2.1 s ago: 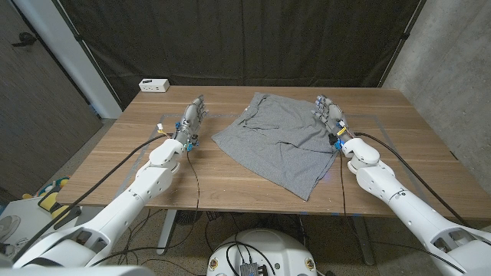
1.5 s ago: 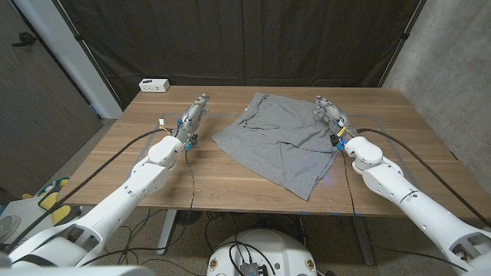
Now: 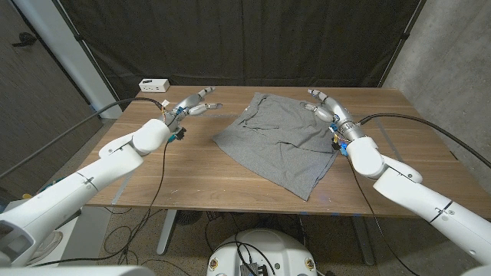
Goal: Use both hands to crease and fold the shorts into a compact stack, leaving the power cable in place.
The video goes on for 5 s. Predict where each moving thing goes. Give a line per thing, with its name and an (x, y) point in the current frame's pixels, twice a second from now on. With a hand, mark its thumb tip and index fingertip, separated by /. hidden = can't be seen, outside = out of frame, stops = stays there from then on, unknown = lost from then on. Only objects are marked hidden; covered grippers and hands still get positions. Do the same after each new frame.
left robot hand: (222, 105)/(213, 88) (220, 109)/(214, 90) (218, 113)/(215, 91) (213, 118)/(215, 94) (209, 122)/(215, 97) (205, 127)/(214, 101) (202, 131)/(214, 105) (200, 134)/(214, 109) (201, 136)/(217, 113) (203, 138)/(219, 117) (203, 140)/(220, 120)
right robot hand: (301, 103)/(308, 90) (297, 110)/(303, 93) (292, 117)/(298, 96) (287, 123)/(295, 101) (282, 130)/(291, 107) (279, 137)/(287, 114) (277, 146)/(285, 122) (277, 154)/(285, 131) (277, 161)/(285, 139) (279, 168)/(289, 146) (280, 176)/(291, 154)

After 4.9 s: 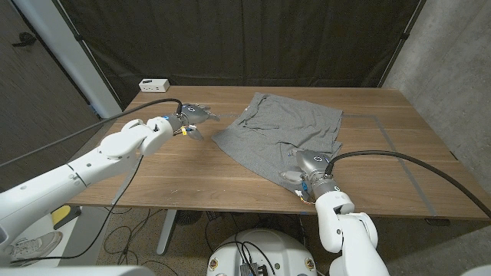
left robot hand: (203, 140)/(220, 120) (204, 141)/(221, 123) (205, 142)/(222, 125) (207, 143)/(223, 127) (210, 144)/(224, 129) (213, 142)/(226, 130) (215, 141)/(225, 133) (216, 140)/(222, 136) (216, 140)/(219, 139) (209, 142)/(212, 141) (204, 140)/(208, 139)
right robot hand: (279, 175)/(291, 152) (282, 182)/(292, 161) (286, 188)/(294, 167) (290, 192)/(296, 172) (293, 195)/(297, 175) (294, 193)/(297, 176) (298, 189)/(300, 174) (302, 184)/(303, 173) (307, 179)/(308, 170) (315, 174)/(316, 165) (323, 169)/(324, 160)

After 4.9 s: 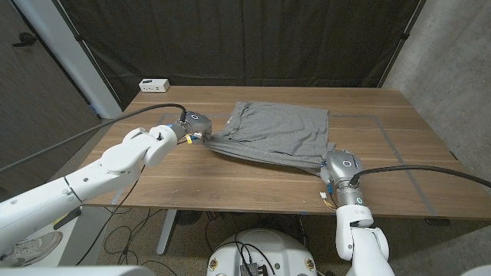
grey shorts: (275, 136) (272, 136) (271, 136) (269, 136) (268, 136) (267, 136) (265, 135) (263, 131) (263, 127) (262, 125) (261, 123)
left robot hand: (205, 140)/(209, 139) (202, 140)/(206, 138) (200, 140)/(205, 138) (198, 137)/(203, 135) (197, 131)/(202, 128) (194, 125)/(199, 123) (189, 117)/(194, 115) (189, 110)/(194, 107) (193, 105)/(198, 101) (195, 101)/(200, 97) (197, 99)/(202, 96)
right robot hand: (322, 170)/(323, 161) (328, 166)/(329, 156) (332, 159)/(333, 150) (335, 152)/(335, 143) (335, 144)/(334, 135) (331, 135)/(331, 126) (328, 124)/(327, 117) (328, 116)/(326, 109) (325, 110)/(323, 103) (321, 105)/(319, 97) (317, 100)/(315, 93)

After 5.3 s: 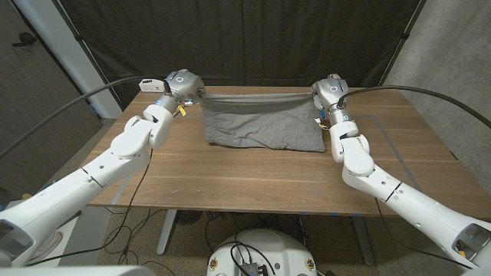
left robot hand: (199, 98)/(203, 95) (202, 98)/(206, 95) (205, 98)/(208, 94) (204, 98)/(201, 88) (202, 101)/(195, 84) (206, 100)/(199, 82) (209, 94)/(201, 76) (212, 95)/(199, 77) (217, 103)/(203, 84) (218, 116)/(207, 93) (215, 125)/(209, 100)
right robot hand: (315, 98)/(313, 91) (313, 97)/(310, 90) (311, 96)/(308, 88) (311, 104)/(307, 85) (309, 102)/(308, 86) (304, 101)/(306, 90) (299, 102)/(303, 91) (296, 105)/(300, 94) (293, 113)/(299, 99) (292, 123)/(296, 107) (291, 130)/(293, 115)

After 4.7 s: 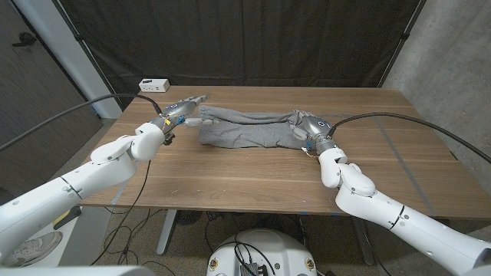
left robot hand: (218, 122)/(209, 97) (213, 128)/(208, 102) (209, 134)/(208, 107) (204, 140)/(208, 113) (204, 141)/(209, 117) (203, 142)/(210, 120) (205, 143)/(212, 126) (208, 141)/(214, 128) (209, 136)/(213, 126) (214, 129)/(218, 120) (220, 121)/(225, 113)
right robot hand: (292, 126)/(294, 110) (290, 132)/(292, 118) (288, 137)/(290, 125) (287, 143)/(288, 133) (287, 144)/(288, 135) stops

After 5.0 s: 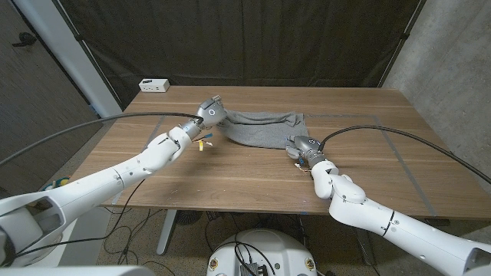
grey shorts: (262, 128) (265, 127) (268, 126) (270, 125) (271, 124) (273, 123) (275, 122) (278, 121) (280, 120) (284, 122) (288, 125)
left robot hand: (220, 121)/(225, 113) (226, 117)/(231, 109) (228, 111)/(234, 103) (233, 107)/(239, 98) (238, 103)/(245, 94) (246, 100)/(253, 90) (257, 97)/(265, 87) (268, 95)/(276, 85) (278, 96)/(286, 86) (288, 100)/(297, 90) (299, 106)/(308, 97)

